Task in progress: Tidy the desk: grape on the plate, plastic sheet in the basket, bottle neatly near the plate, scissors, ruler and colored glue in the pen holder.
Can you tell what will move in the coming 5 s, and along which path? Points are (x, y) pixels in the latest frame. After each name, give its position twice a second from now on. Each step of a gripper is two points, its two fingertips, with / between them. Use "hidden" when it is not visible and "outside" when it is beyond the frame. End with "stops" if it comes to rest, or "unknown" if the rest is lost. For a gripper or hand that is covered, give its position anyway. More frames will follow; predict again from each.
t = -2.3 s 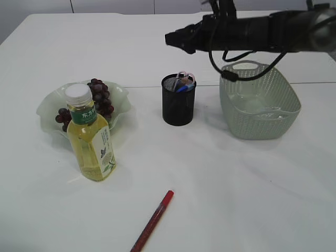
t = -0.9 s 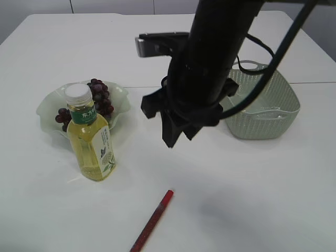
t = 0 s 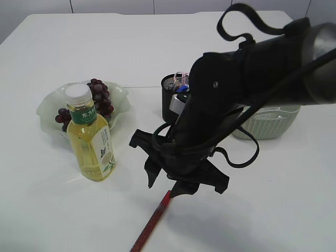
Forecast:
red glitter glue pen: (151, 224) (151, 224) (151, 224) (151, 224) (151, 224) (152, 225) (154, 228) (142, 202) (153, 110) (176, 58) (182, 34)
robot's right gripper: (151, 178)/(169, 187) (161, 191)/(177, 202) (153, 198)/(170, 209) (154, 196)/(170, 207) (157, 199)/(173, 208) (159, 202)/(174, 211) (163, 205)/(167, 207) (143, 183)/(148, 184) (155, 87)/(158, 90) (180, 41)/(182, 42) (183, 8)/(185, 7)

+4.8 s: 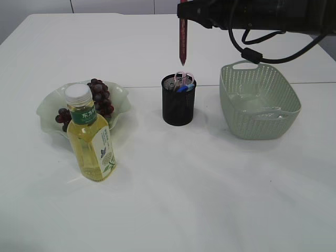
red glitter glue pen: (183, 31) (179, 39) (176, 57) (173, 67) (173, 90) (173, 97) stops
robot's right gripper: (185, 10)/(188, 10) (180, 24)/(183, 23) (177, 39)/(179, 38) (173, 51)/(174, 50) (170, 53)/(176, 49) (173, 46)/(180, 44) (214, 40)/(225, 40) (260, 69)/(275, 68) (295, 78)/(313, 76) outside outside

